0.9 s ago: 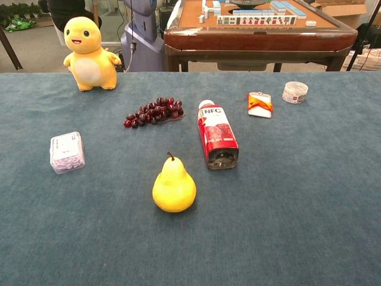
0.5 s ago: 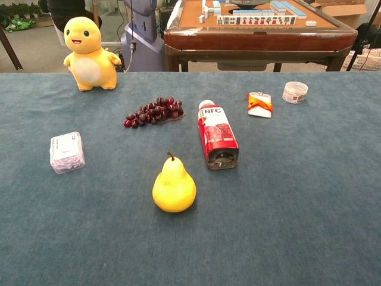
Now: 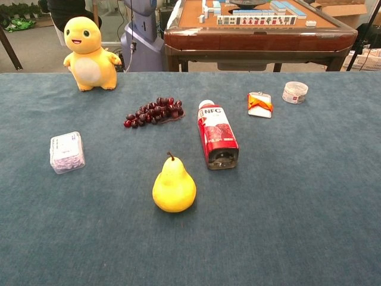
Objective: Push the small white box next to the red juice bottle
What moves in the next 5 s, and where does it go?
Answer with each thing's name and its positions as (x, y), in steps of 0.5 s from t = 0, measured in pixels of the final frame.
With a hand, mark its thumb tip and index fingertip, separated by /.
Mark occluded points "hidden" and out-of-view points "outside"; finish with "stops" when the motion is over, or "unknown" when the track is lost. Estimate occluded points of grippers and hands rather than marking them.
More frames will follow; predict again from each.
small white plastic box: (67, 153) (67, 153) (67, 153) (67, 153) (67, 153) (67, 153) (75, 152) (84, 152) (93, 152) (105, 152) (113, 152)
five-fingered robot hand: outside outside outside (3, 166)/(18, 147) (17, 170)/(33, 151) (30, 169)/(45, 150) (42, 166)/(57, 149) (53, 164)/(67, 147) (64, 162)/(78, 146) (79, 160)/(93, 143) (88, 158)/(102, 142)

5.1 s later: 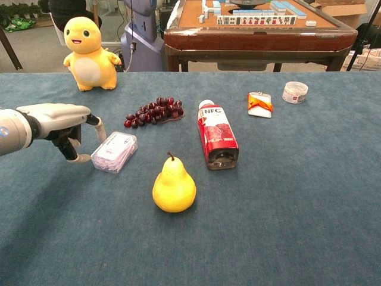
small white plastic box: (114, 152) (114, 152) (116, 151) (126, 146) (128, 145) (128, 145) (130, 145) (139, 144) (150, 143) (158, 144) (158, 144)
five-fingered robot hand: (89, 157)/(103, 141) (82, 163)/(104, 127) (92, 159)/(111, 123) (103, 154)/(119, 118) (105, 152)/(121, 117) (100, 145)/(115, 112) (111, 144)/(126, 110) (123, 144)/(138, 111) (136, 145)/(151, 111) (150, 147)/(167, 111) (137, 144)/(155, 106)

